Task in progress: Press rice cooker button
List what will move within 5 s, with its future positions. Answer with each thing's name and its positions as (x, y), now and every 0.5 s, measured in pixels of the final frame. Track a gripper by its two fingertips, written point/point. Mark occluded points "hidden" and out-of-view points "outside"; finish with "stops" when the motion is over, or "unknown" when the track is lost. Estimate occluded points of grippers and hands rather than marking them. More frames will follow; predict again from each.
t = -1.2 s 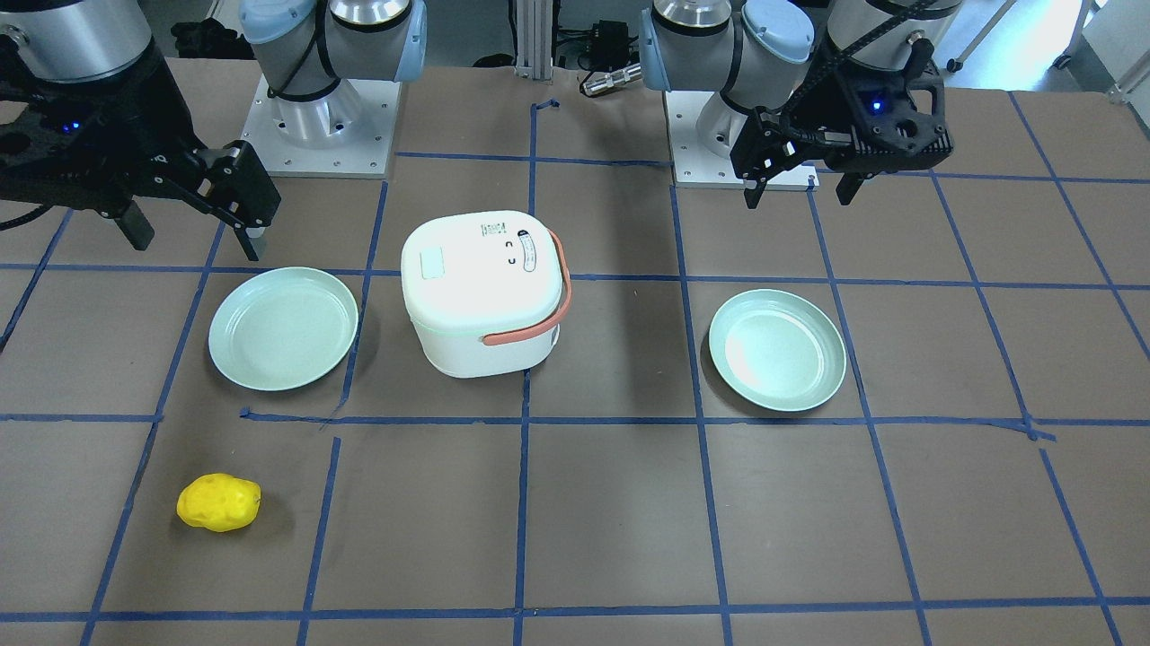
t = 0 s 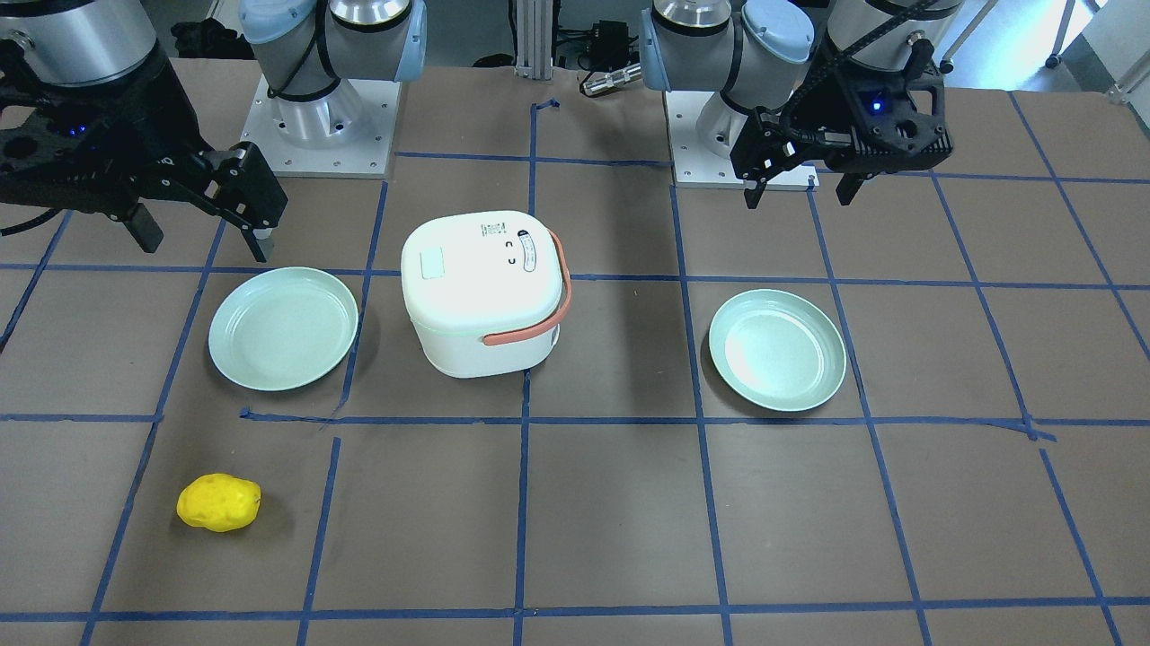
white rice cooker lid: (482, 266) (482, 266) (482, 266) (482, 266) (482, 266) (482, 266) (482, 266) (482, 265) (482, 263) (482, 260) (513, 235)
robot's right gripper: (261, 249)/(155, 238) (259, 250)/(161, 240) (253, 252)/(174, 244) (273, 247)/(212, 242) (355, 227)/(353, 227) (406, 224)/(406, 224) (419, 238)/(419, 238) (419, 240)/(419, 240) (419, 240)/(419, 240) (423, 243)/(403, 244) (383, 247)/(296, 247)

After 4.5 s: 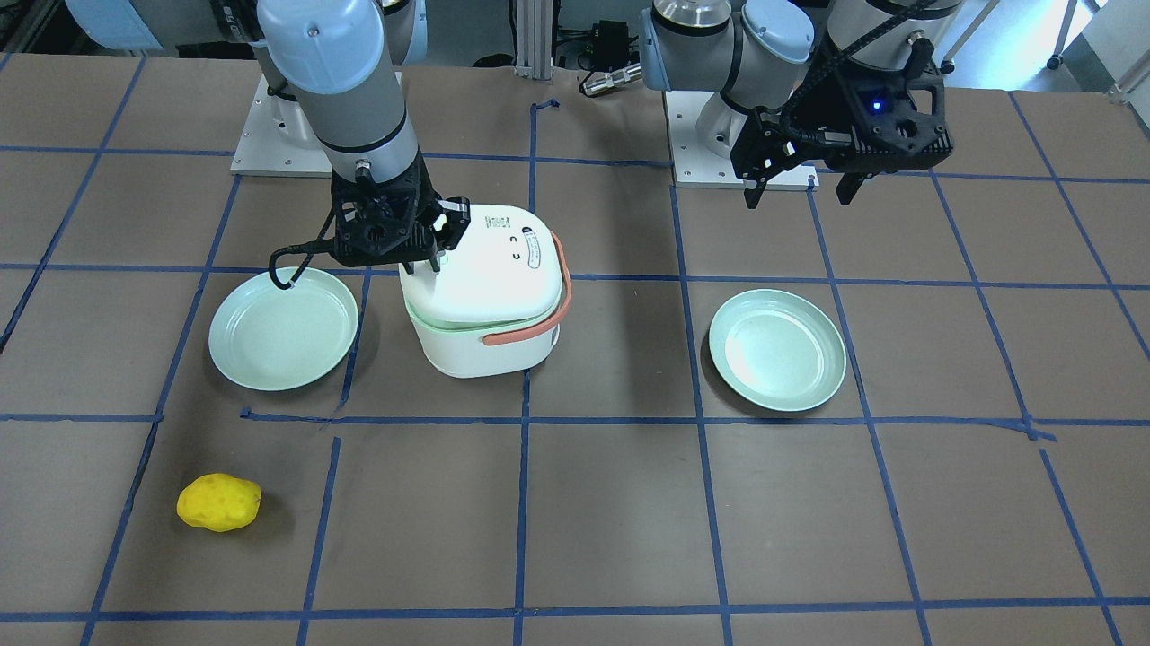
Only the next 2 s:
white rice cooker lid: (482, 260) (515, 233) (546, 208) stops
robot's right gripper: (423, 243)/(399, 245) (377, 248)/(287, 247) (280, 263)/(178, 251) (257, 257)/(153, 243) (259, 253)/(155, 241)

